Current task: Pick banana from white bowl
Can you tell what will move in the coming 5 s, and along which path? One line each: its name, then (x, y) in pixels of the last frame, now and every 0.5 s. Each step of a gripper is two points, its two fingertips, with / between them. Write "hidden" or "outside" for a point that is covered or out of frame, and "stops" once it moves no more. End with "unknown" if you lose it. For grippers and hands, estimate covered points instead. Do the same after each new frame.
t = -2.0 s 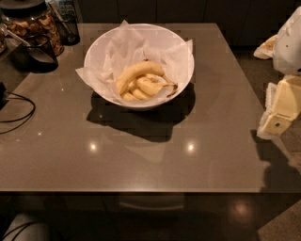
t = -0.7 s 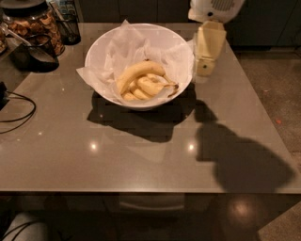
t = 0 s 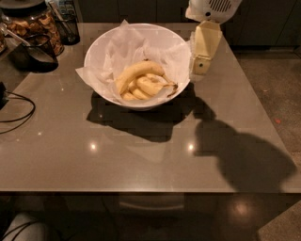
robot gripper: (196, 78)/(193, 37) (182, 70)/(181, 35) (172, 64)/(172, 34) (165, 62)/(166, 35) (160, 63)/(161, 38) (157, 66)/(158, 43) (155, 72)/(156, 49) (153, 78)/(154, 56) (154, 79)/(155, 61) (154, 78)/(155, 65) (154, 77)/(155, 66)

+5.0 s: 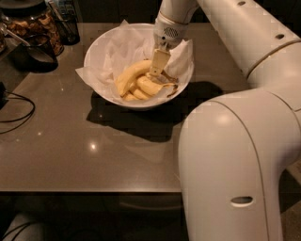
curved yellow banana: (140, 72) (141, 69) (143, 62) (143, 58) (142, 54) (142, 50) (144, 48) (150, 52) (156, 56) (164, 58) (173, 65)
robot gripper: (154, 77)/(155, 66) (153, 72)/(155, 63) (154, 65)/(156, 56) (152, 62)/(154, 53) (151, 58)/(153, 49) (152, 55)/(154, 47) (155, 54)/(157, 45) (161, 57)/(162, 49) (168, 63)/(169, 54) (175, 65)/(175, 56) (185, 73)/(184, 62)

